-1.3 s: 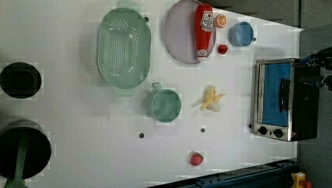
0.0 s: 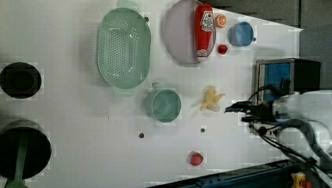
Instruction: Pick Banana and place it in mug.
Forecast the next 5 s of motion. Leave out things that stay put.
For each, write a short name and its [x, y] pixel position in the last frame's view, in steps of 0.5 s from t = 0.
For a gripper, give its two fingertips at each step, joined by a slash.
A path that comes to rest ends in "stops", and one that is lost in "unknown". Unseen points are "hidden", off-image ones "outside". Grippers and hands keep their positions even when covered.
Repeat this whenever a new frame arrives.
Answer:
peeled toy banana: [211, 100] [211, 100] [208, 101] [212, 98] [243, 97] [276, 95] [269, 96] [231, 100] [193, 103] [172, 104] [167, 104]
robot gripper: [225, 111]/[242, 119] [214, 103]/[230, 108] [204, 104]/[210, 105] [207, 102]/[213, 103] [237, 101]/[245, 102] [268, 99]/[277, 102] [261, 100]/[270, 103] [224, 103]/[232, 106] [187, 106]/[194, 108] [173, 103]/[182, 108] [181, 95]/[195, 106]

